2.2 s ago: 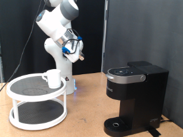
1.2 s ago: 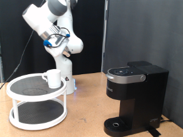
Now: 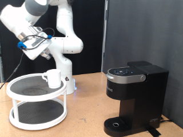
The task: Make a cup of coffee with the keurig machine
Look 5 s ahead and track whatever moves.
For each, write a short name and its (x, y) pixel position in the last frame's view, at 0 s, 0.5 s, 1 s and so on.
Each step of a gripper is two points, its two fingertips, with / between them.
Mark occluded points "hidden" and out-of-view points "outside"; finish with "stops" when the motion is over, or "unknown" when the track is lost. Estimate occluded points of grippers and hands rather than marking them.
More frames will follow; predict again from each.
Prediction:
gripper: (51, 58)/(51, 58) (46, 61)/(46, 61) (51, 61)/(51, 61) (52, 61)/(52, 61) (47, 58)/(47, 58) (43, 58)/(43, 58) (42, 61)/(41, 62) (44, 65)/(39, 69) (46, 70)/(42, 75) (46, 72)/(43, 77) (45, 73)/(42, 76)

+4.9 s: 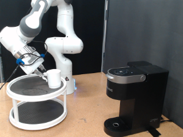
white mug: (53, 78) (53, 78) (52, 77) (52, 72) (55, 70) (68, 75) (80, 76) (82, 79) (87, 89) (90, 97) (95, 102)
gripper: (45, 72)/(42, 76) (43, 74)/(43, 75) (43, 74)/(43, 74) (41, 66)/(41, 66) (43, 66)/(43, 66) (57, 71)/(57, 71) (69, 72)/(69, 72) (71, 75)/(71, 75) (77, 84)/(77, 84) (79, 91)/(79, 91) (84, 96)/(84, 96)

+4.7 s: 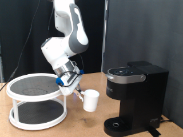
white mug: (90, 100) (98, 104) (107, 107) (112, 110) (113, 112) (114, 114) (116, 116) stops
gripper: (80, 94)/(80, 94) (87, 98)/(87, 98) (95, 100)/(95, 100) (101, 104)/(101, 104) (103, 107)/(103, 107) (105, 109)/(105, 109) (105, 108)/(105, 111) (97, 102)/(96, 109) (95, 97)/(94, 105) (96, 86)/(95, 93) (96, 77)/(94, 85)

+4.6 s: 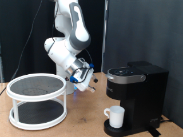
gripper: (97, 83)/(95, 91) (97, 76)/(96, 83) (103, 61)/(102, 67) (106, 46)/(104, 52) (110, 43)/(109, 47) (113, 45)/(117, 46) (113, 48)/(119, 49) (119, 46)/(128, 47) (119, 48)/(129, 50) (118, 53)/(127, 55) (119, 58)/(121, 60)

